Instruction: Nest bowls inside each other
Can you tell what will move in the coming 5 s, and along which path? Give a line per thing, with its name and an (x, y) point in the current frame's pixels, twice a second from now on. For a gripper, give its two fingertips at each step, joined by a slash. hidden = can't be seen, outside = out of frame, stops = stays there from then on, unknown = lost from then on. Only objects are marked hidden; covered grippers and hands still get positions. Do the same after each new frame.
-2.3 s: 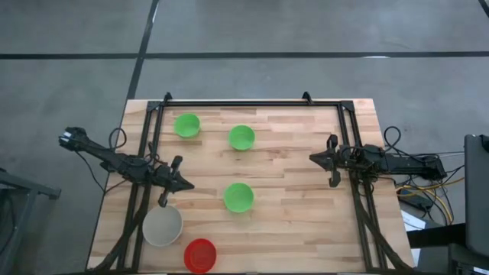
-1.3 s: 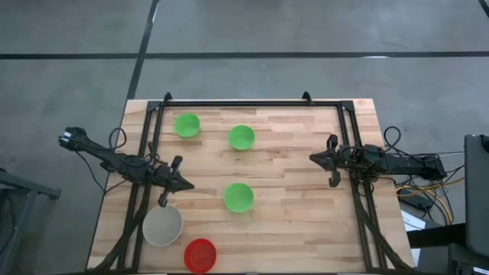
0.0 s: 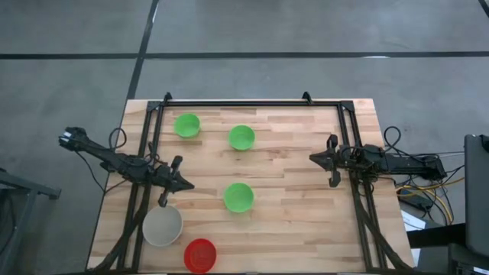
left gripper: (194, 186)/(193, 188) (194, 186)/(193, 188) (193, 183)/(193, 184) (191, 176)/(191, 178) (185, 161)/(185, 163) (178, 152)/(178, 154) (178, 151)/(178, 153) (189, 156)/(189, 158) (200, 161)/(200, 163) (201, 152)/(201, 154) (197, 134)/(197, 135)

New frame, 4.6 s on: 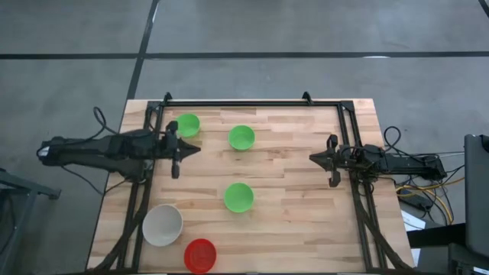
left gripper: (201, 148)/(201, 150) (196, 130)/(196, 131) (193, 127)/(193, 128) (190, 125)/(190, 127) (186, 127)/(187, 129) (183, 126)/(185, 130) (179, 126)/(183, 131) (176, 125)/(183, 132) (176, 125)/(184, 133) stops

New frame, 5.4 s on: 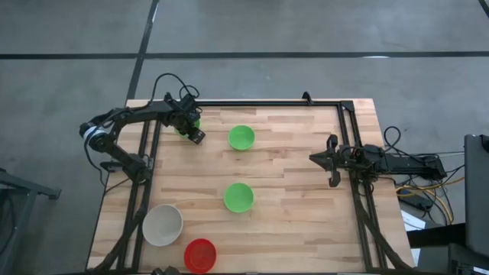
green bowl: (187, 125) (187, 125) (186, 125) (186, 125) (187, 125) (187, 125) (191, 133) (194, 142) (196, 152) (192, 162) (186, 170)
left gripper: (180, 129)/(181, 131) (179, 129)/(181, 131) (179, 129)/(180, 130) (180, 129)/(182, 131) (183, 130)/(184, 132) (185, 131)/(187, 133) (194, 142)/(195, 143) (199, 154)/(199, 155) (200, 165)/(200, 167) (195, 176)/(195, 177) (189, 184)/(188, 186)

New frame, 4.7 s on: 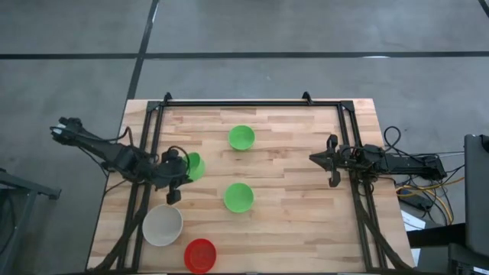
green bowl: (191, 167) (183, 173) (178, 182) (172, 192) (168, 200) (165, 206) (162, 212) (162, 214) stops
left gripper: (193, 180)/(193, 182) (186, 187)/(185, 188) (180, 195)/(180, 197) (173, 206)/(173, 208) (168, 214)/(167, 216) (163, 221)/(162, 223) (159, 227)/(157, 229) (158, 229)/(157, 231) stops

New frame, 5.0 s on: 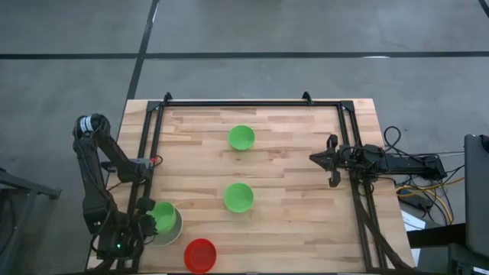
left gripper: (158, 232)/(157, 234) (159, 230)/(156, 235) (159, 228)/(155, 236) (158, 226)/(154, 235) (165, 218)/(162, 228) (176, 208)/(172, 218) (186, 199)/(184, 208) (196, 190)/(196, 198) (206, 181)/(209, 188) (207, 176)/(211, 183) (208, 174)/(213, 180)

